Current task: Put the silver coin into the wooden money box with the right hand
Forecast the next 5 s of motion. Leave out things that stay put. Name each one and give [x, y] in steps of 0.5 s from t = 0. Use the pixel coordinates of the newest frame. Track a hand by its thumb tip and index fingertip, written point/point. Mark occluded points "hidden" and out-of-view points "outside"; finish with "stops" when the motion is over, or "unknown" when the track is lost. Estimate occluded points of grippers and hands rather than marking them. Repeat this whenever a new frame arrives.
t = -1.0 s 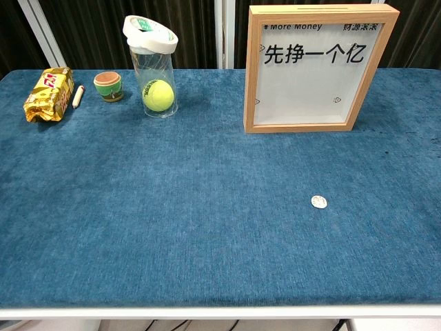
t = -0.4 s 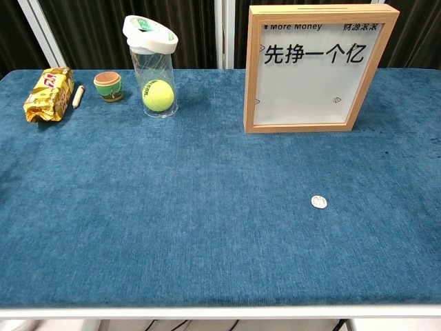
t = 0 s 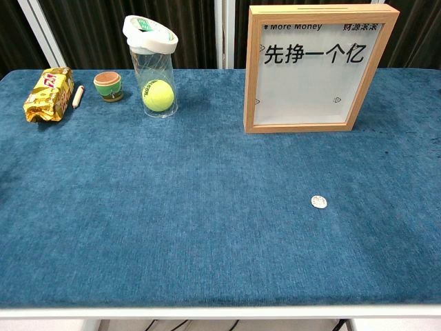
silver coin: [319, 202] [319, 202] [319, 202] [319, 202] [319, 202] [320, 203] [329, 207] [333, 208] [332, 210] stops
right robot hand: outside [385, 205]/[328, 144] [356, 217]/[311, 174] [340, 216]/[311, 188] [336, 214]/[314, 194] [334, 212]/[316, 198] [332, 210]/[324, 203] [333, 210]/[328, 206] [333, 211]/[308, 186] [333, 212]/[311, 192] [331, 212]/[322, 205]

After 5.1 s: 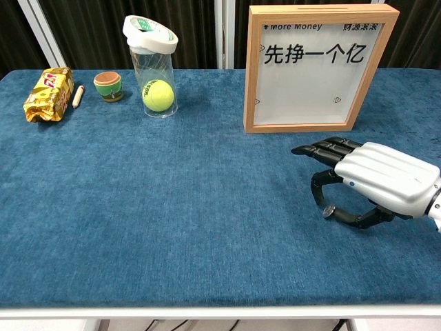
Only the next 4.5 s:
silver coin: [329, 211] [331, 210] [334, 193] hidden hidden hidden hidden [328, 4] [328, 5] [299, 96]
right robot hand: [331, 212]/[323, 207] [333, 210]/[329, 208] [336, 194]/[332, 190] outside outside outside outside [335, 4]/[329, 1] [334, 8]/[328, 3] outside

